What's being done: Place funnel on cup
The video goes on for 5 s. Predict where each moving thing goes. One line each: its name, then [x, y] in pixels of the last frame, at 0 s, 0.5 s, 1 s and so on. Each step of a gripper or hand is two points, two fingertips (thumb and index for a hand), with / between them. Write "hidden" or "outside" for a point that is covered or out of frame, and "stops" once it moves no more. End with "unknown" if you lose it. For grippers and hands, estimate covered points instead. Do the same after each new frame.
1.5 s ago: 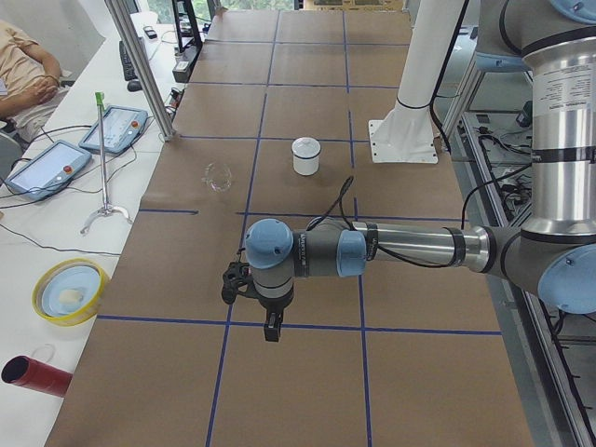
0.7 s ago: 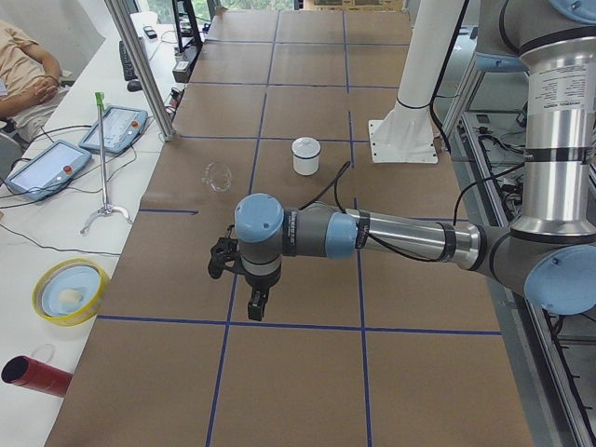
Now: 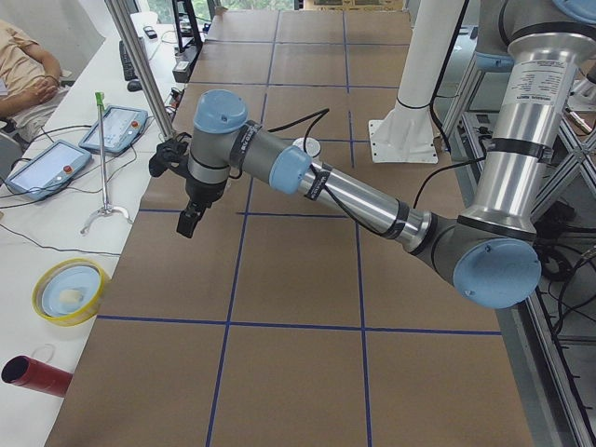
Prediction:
human hand on the left: [48, 86]/[56, 91] [48, 86]/[56, 91] [48, 86]/[56, 91] [49, 86]/[56, 91] [55, 88]/[61, 93] [60, 91]/[65, 94] [63, 92]/[68, 95] outside [67, 75]/[73, 80] [69, 75]/[74, 81] [73, 77]/[77, 81]
human hand on the right: [39, 89]/[34, 97] [39, 89]/[35, 97] [40, 89]/[35, 98] [41, 89]/[36, 98] [46, 89]/[45, 96] [52, 89]/[54, 95] [58, 89]/[61, 94] [64, 89]/[65, 95] outside outside outside
robot's left gripper: [188, 232]/[207, 206] [227, 192]/[238, 169] [259, 149]/[259, 129] [292, 133]/[287, 116] [306, 143]/[301, 127] [308, 147]/[303, 131] [308, 148]/[303, 133] [308, 149]/[303, 134] [307, 149]/[304, 136] [308, 147]/[305, 136] [308, 143]/[306, 137]

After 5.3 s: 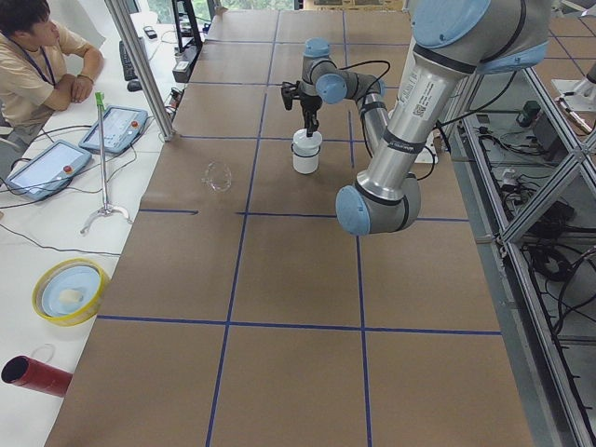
white round lid: [307, 138] [314, 144] [310, 163] [305, 183] [302, 195] stops
robot's left gripper: [309, 138]/[308, 131] [315, 138]/[314, 131] [310, 170]/[310, 163] [303, 191]/[303, 184] [303, 194]/[303, 187] [301, 191]/[302, 179] [276, 169]/[274, 148] [250, 146]/[238, 124] [232, 161]/[218, 140] [227, 176]/[214, 156] [220, 175]/[207, 156]

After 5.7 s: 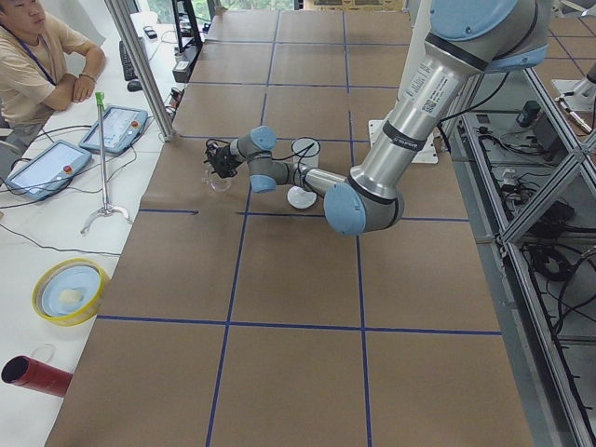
clear funnel: [217, 177] [217, 174] [218, 151] [220, 129] [244, 116] [275, 106] [298, 111] [306, 130] [305, 137] [304, 143] [304, 145]
human hand on the left: [74, 76]/[77, 81] [73, 77]/[77, 81] outside outside outside outside outside outside outside [28, 27]/[33, 8] [27, 27]/[31, 9]
robot's left gripper: [214, 173]/[207, 162] [210, 170]/[208, 166] [203, 156]/[203, 156] [207, 117]/[206, 116] [235, 88]/[234, 87] [270, 85]/[270, 84] [296, 105]/[296, 104] [302, 127]/[302, 126] [299, 134]/[299, 134] [300, 138]/[300, 138] [300, 139]/[299, 136]

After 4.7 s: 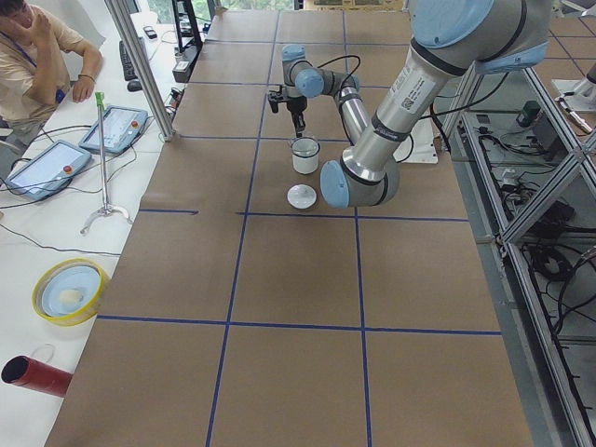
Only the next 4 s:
robot's left gripper: [300, 138]/[300, 138] [301, 140]/[299, 136] [300, 142]/[296, 126] [274, 155]/[278, 136] [242, 214]/[258, 193] [242, 295]/[258, 265] [272, 316]/[280, 282] [275, 326]/[283, 292] [275, 329]/[283, 295]

